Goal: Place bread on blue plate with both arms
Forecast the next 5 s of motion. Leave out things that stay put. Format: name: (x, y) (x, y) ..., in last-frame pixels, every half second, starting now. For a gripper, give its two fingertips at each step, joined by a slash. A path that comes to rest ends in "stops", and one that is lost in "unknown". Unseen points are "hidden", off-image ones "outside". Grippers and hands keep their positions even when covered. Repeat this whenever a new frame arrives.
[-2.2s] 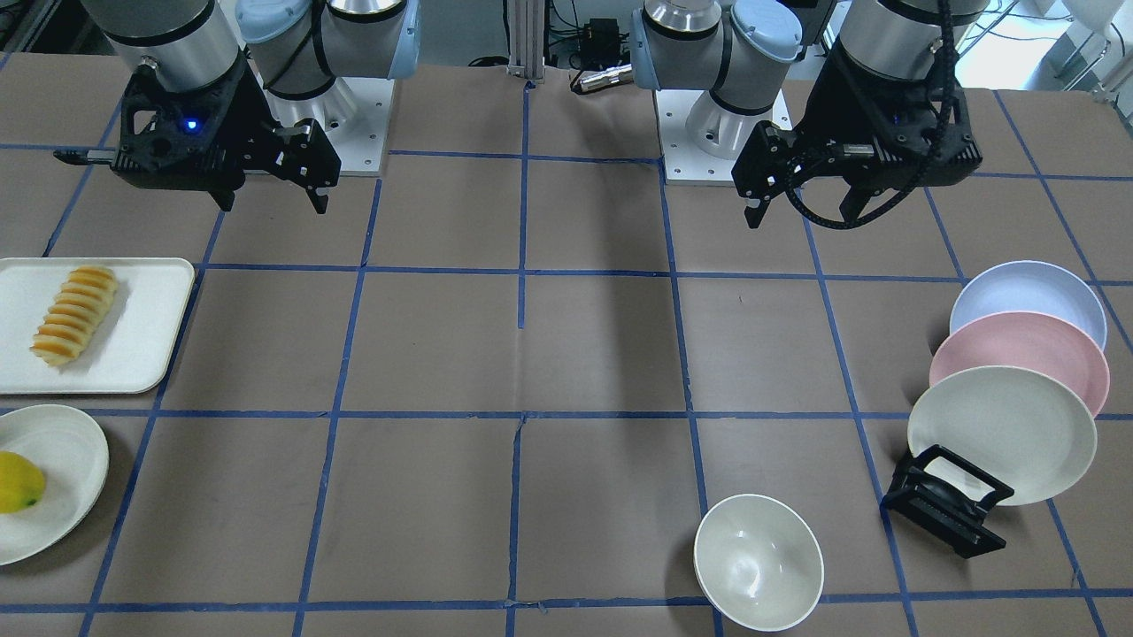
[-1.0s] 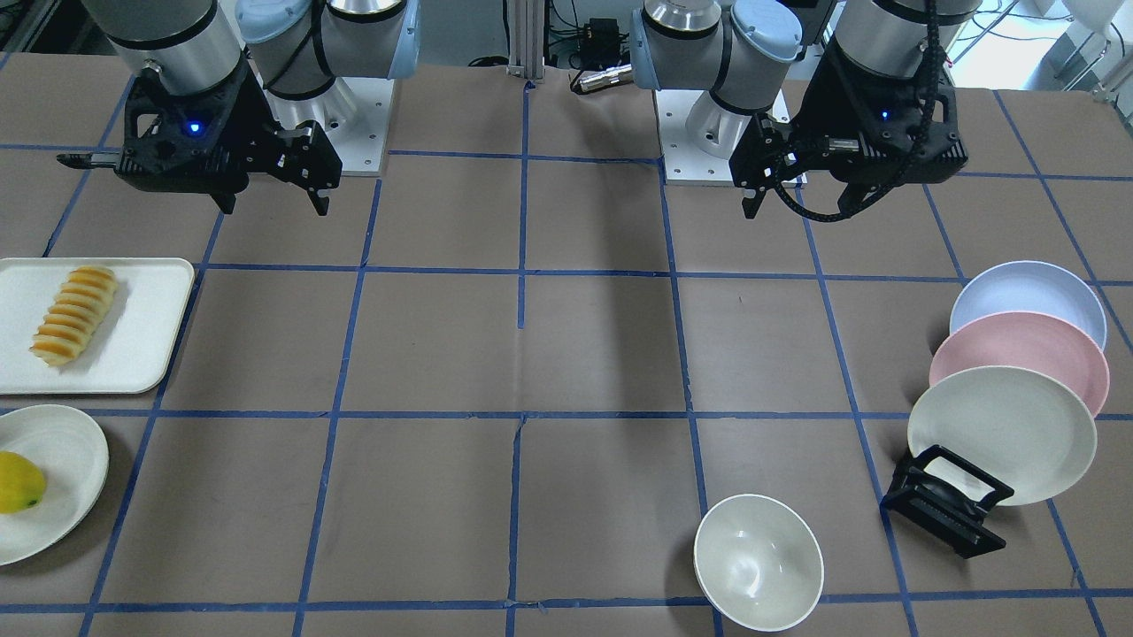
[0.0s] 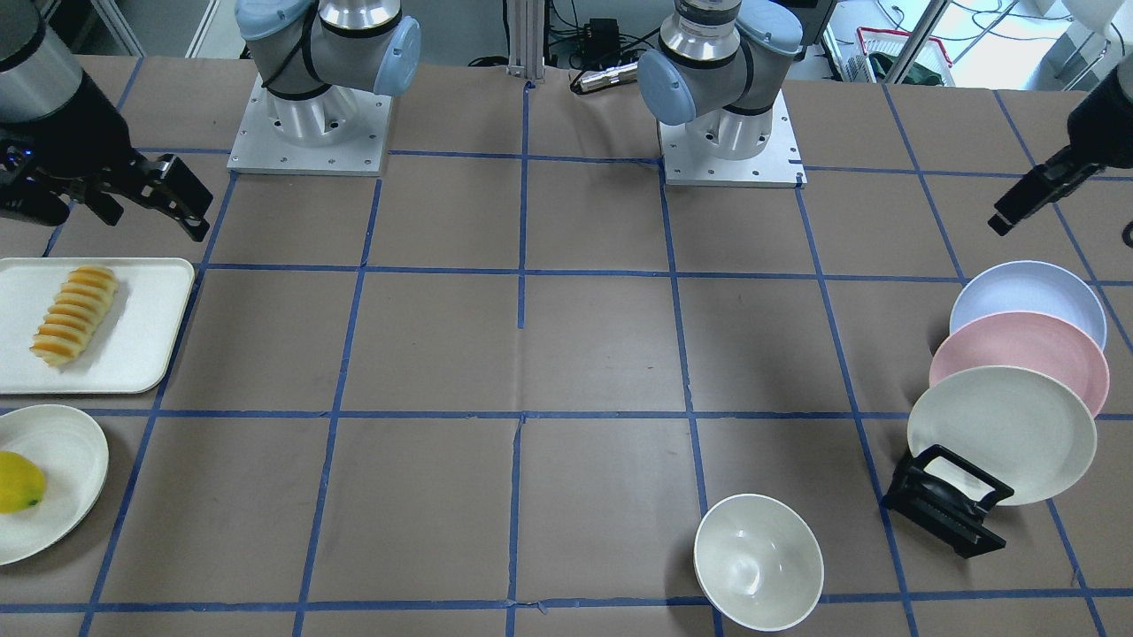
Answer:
ridged bread loaf: (74, 315) (74, 315) (74, 315) (74, 315) (74, 315) (74, 315) (73, 315) (75, 315) (64, 319) (49, 324) (57, 316)
robot's left gripper: (1057, 193)/(999, 228) (1122, 201)/(1082, 239) (1103, 224)/(1074, 263) (1090, 251)/(1062, 290) (1083, 266)/(1058, 300) (1072, 282)/(1059, 299) (1063, 288)/(1063, 289) (1078, 280)/(1078, 281) (1083, 270)/(1083, 270) (1083, 272)/(1073, 284) (1073, 277)/(1063, 287)
robot's right gripper: (202, 234)/(123, 219) (115, 264)/(48, 238) (60, 296)/outside (68, 312)/(10, 289) (88, 321)/(33, 299) (98, 322)/(45, 303) (100, 316)/(44, 299) (106, 317)/(57, 303) (87, 321)/(73, 317) (68, 321)/(54, 319) (73, 313)/(63, 311)

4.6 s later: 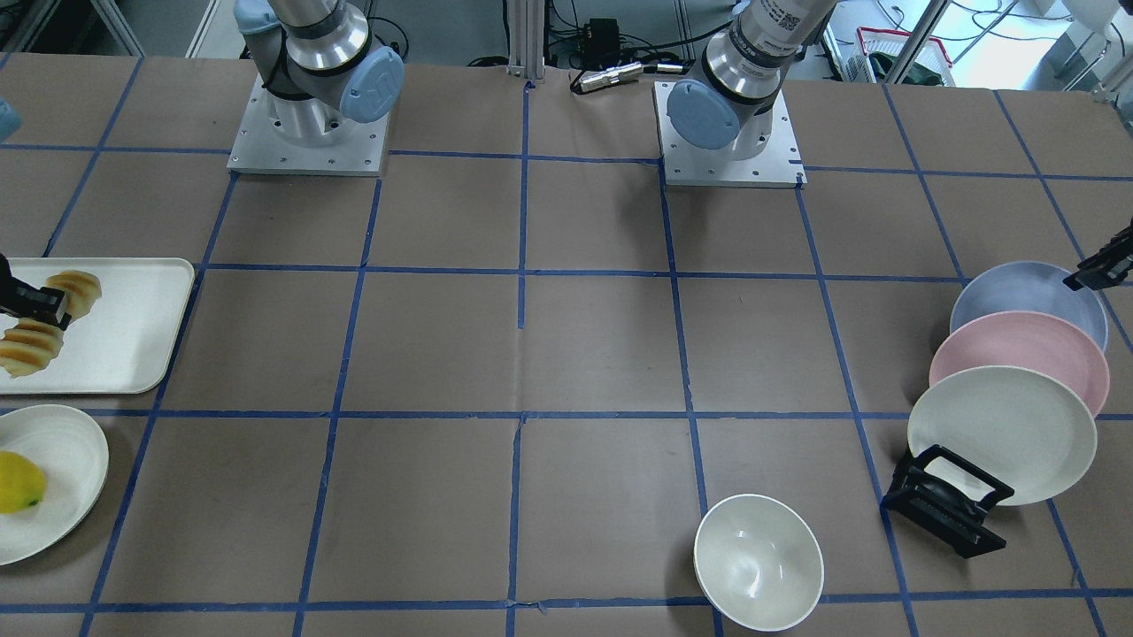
ridged bread loaf: (48, 324) (58, 316) (72, 308) (145, 306) (205, 303) (246, 301) (281, 299) (298, 298) (314, 298) (339, 302) (401, 332)
blue plate: (1029, 315) (1027, 314) (1026, 312) (1043, 299) (1023, 284) (949, 265) (864, 260) (739, 311) (613, 363) (508, 406) (503, 409)
robot's left gripper: (1081, 273)/(1071, 285) (1072, 277)/(1063, 287) (1067, 283)/(1067, 283) (1083, 276)/(1083, 276) (1111, 226)/(1111, 226) (1053, 188)/(1053, 188) (918, 239)/(918, 239) (734, 343)/(734, 343) (606, 386)/(606, 386) (577, 387)/(577, 387) (574, 380)/(565, 381)
robot's right gripper: (68, 321)/(53, 319) (75, 312)/(65, 310) (91, 305)/(80, 303) (153, 303)/(142, 300) (238, 300)/(227, 298) (283, 295)/(272, 294) (297, 295)/(286, 293) (305, 295)/(294, 293) (315, 296)/(304, 294) (349, 296)/(338, 295) (415, 327)/(405, 327)

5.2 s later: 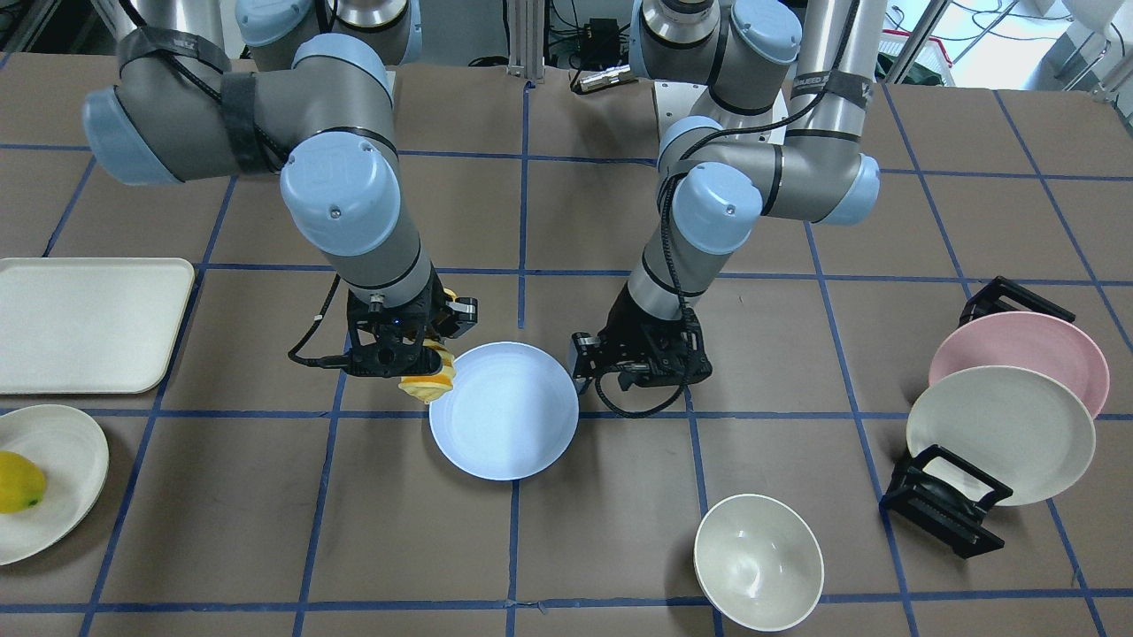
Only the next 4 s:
ridged bread loaf: (430, 347) (461, 367) (492, 387) (512, 397) (522, 398) stops
robot's left gripper: (612, 385)/(581, 387) (740, 348)/(667, 349) (836, 261)/(751, 259) (837, 261)/(752, 261) (820, 262)/(736, 261) (847, 246)/(761, 249) (840, 245)/(755, 247) stops
robot's right gripper: (439, 339)/(429, 339) (488, 365)/(478, 365) (518, 380)/(509, 380) (519, 388)/(510, 388) (530, 387)/(498, 388) (542, 377)/(477, 378) (482, 347)/(410, 342) (387, 311)/(310, 297) (318, 282)/(241, 262)

